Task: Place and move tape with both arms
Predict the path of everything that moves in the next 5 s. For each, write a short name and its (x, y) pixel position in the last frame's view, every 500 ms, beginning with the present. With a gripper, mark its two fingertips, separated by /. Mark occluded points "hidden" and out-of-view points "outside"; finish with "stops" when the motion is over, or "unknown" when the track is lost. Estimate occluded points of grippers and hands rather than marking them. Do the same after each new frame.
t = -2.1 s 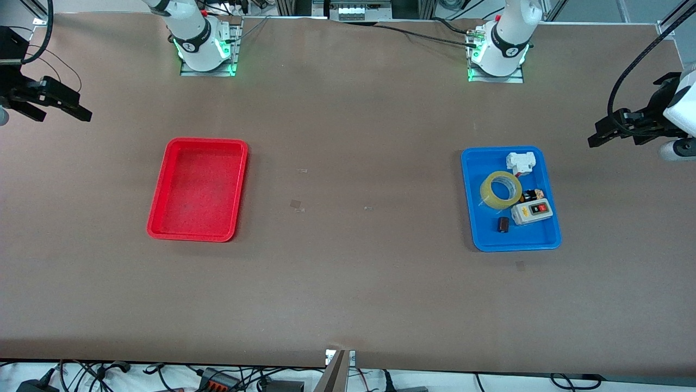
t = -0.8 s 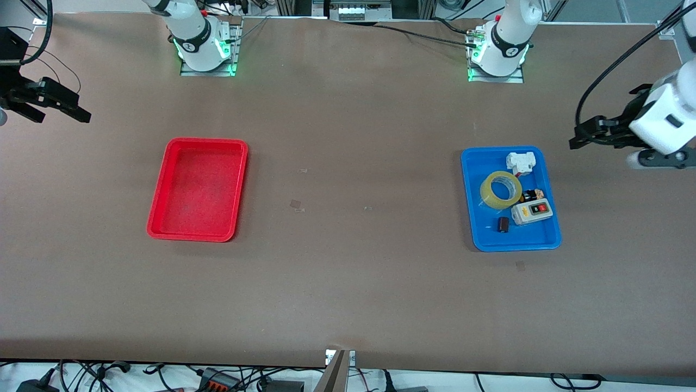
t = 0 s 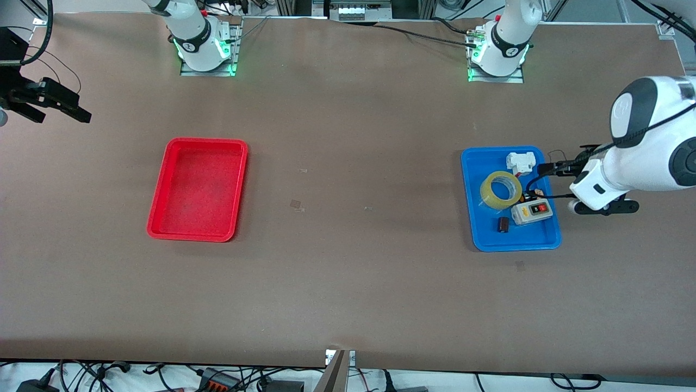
yellow tape roll: (500, 189) (500, 189) (500, 189) (500, 189) (500, 189) (500, 189) (500, 188) (494, 185) (452, 178) (410, 171) (371, 165)
robot's left gripper: (542, 170)/(577, 168) (528, 184)/(560, 182) (516, 183)/(546, 182) (508, 185)/(537, 184) (504, 185)/(532, 184) (501, 185)/(528, 185) (506, 186)/(518, 186) (508, 187)/(516, 187) (511, 182)/(519, 182) (440, 169)/(448, 168) (380, 163)/(387, 161)

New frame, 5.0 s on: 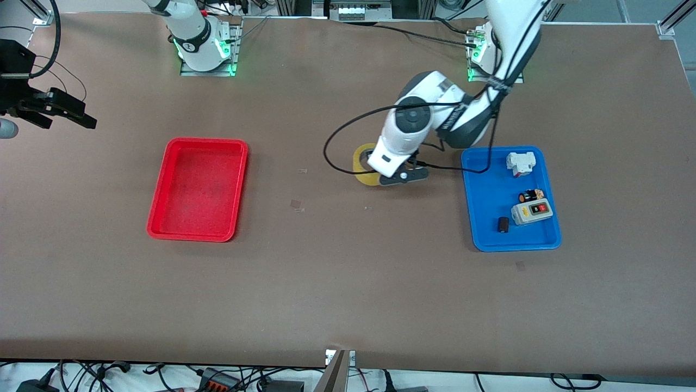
yellow tape roll: (372, 164) (361, 175) (349, 185) (347, 187) (347, 187) (347, 187) (347, 187) (347, 187) (347, 187) (347, 187) (337, 194)
robot's left gripper: (383, 162)/(391, 161) (357, 176)/(364, 174) (347, 187)/(368, 180) (367, 202)/(395, 190) (420, 195)/(453, 183) (487, 185)/(525, 174) (564, 172)/(603, 167) (570, 159)/(612, 157) stops
robot's right gripper: (43, 120)/(87, 122) (43, 121)/(86, 122) (43, 121)/(87, 122) (73, 132)/(117, 131) (166, 155)/(206, 153) (248, 174)/(284, 172) (293, 186)/(324, 184) (316, 188)/(345, 186) (317, 189)/(345, 187) (319, 191)/(345, 189) (329, 194)/(335, 193)

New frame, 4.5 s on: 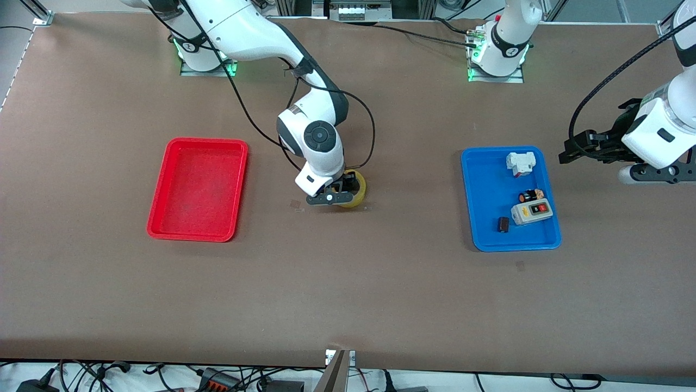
yellow tape roll: (347, 187) (336, 195) (311, 201) (242, 198) (205, 185) stops
robot's right gripper: (320, 191)/(344, 189) (329, 195)/(335, 194) (291, 204)/(298, 204) (214, 199)/(221, 200) (184, 186)/(190, 185) (182, 186)/(188, 186) (175, 189)/(193, 190) (143, 185)/(173, 187) (87, 160)/(123, 162) (39, 121)/(81, 124) (7, 100)/(55, 103)

